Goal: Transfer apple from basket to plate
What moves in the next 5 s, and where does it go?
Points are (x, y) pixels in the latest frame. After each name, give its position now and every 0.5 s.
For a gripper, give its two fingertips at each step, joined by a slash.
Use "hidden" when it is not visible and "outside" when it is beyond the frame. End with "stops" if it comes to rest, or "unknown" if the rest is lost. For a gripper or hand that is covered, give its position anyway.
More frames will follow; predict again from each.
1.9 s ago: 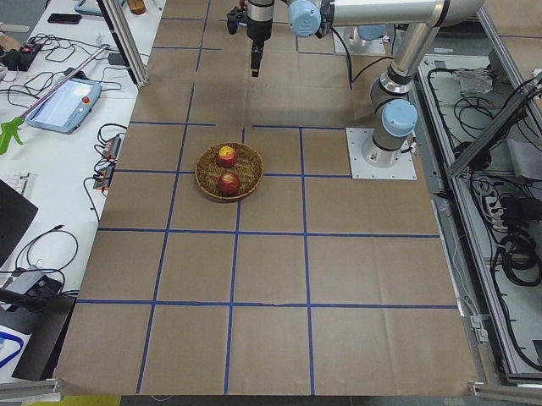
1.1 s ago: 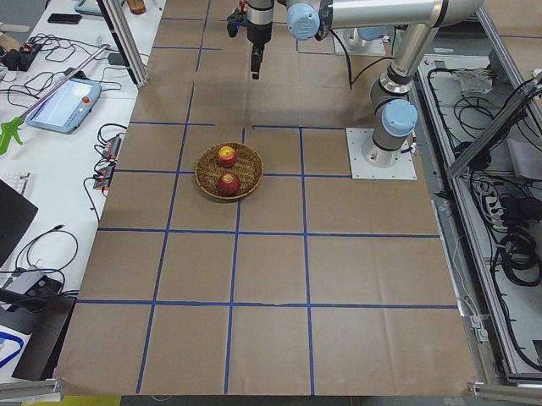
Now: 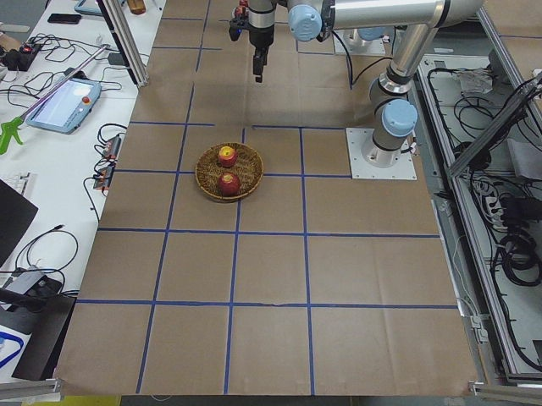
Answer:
red-yellow apple: (227, 156) (227, 156) (227, 156) (227, 156) (226, 156) (221, 149) (223, 123) (228, 92) (237, 86) (245, 82) (247, 80)
robot's left gripper: (259, 82)/(264, 66) (255, 95)/(261, 78) (243, 131)/(248, 114) (227, 159)/(234, 141) (229, 167)/(236, 150) (225, 163)/(229, 153) (219, 131)/(223, 122) (232, 100)/(235, 91) (244, 92)/(246, 84) (248, 89)/(250, 81) (249, 88)/(253, 78)

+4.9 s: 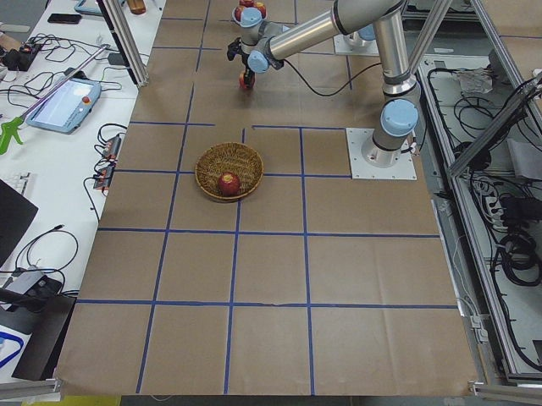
red-yellow apple: (247, 80) (247, 80) (247, 80) (247, 80) (247, 80) (247, 80) (247, 80) (247, 80) (247, 79) (245, 75) (240, 45)
robot's left gripper: (249, 88)/(252, 80) (247, 85)/(252, 72) (250, 75)/(255, 62) (273, 73)/(275, 57) (281, 67)/(283, 50) (279, 66)/(282, 49) (276, 65)/(280, 48) stops
robot's right gripper: outside outside outside outside (253, 31)/(252, 19) (254, 64)/(254, 52) (253, 78)/(253, 66) (248, 81)/(248, 69) (247, 86)/(248, 74) (246, 83)/(246, 75) (239, 53)/(240, 46)

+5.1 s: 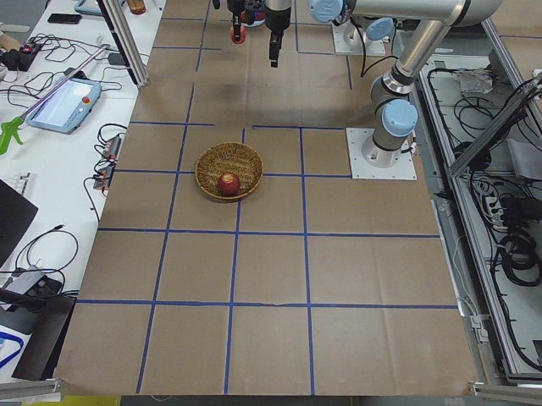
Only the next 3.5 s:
robot's right gripper: (238, 41)/(239, 34) (239, 8)/(237, 1) outside (250, 0)/outside (251, 3)/outside outside outside outside

